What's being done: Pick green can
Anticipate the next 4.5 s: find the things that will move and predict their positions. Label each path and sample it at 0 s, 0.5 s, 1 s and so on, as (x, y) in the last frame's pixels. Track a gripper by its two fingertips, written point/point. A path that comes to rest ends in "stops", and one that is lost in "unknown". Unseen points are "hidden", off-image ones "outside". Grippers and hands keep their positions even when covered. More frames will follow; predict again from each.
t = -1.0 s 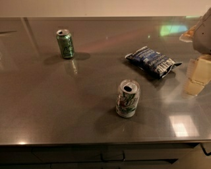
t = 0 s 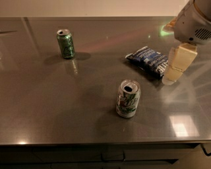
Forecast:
green soda can: (66, 44) (66, 44) (66, 44) (66, 44) (66, 44) (66, 44) (66, 44) (66, 44) (66, 43) (67, 39)
robot gripper: (167, 83)/(163, 29) (146, 68)/(147, 21) (124, 61)/(131, 20) (103, 58)/(114, 21) (84, 55)/(100, 23) (74, 54)/(91, 25) (65, 53)/(82, 26) (59, 50)/(74, 30) (60, 46)/(67, 36) (61, 42)/(68, 32)

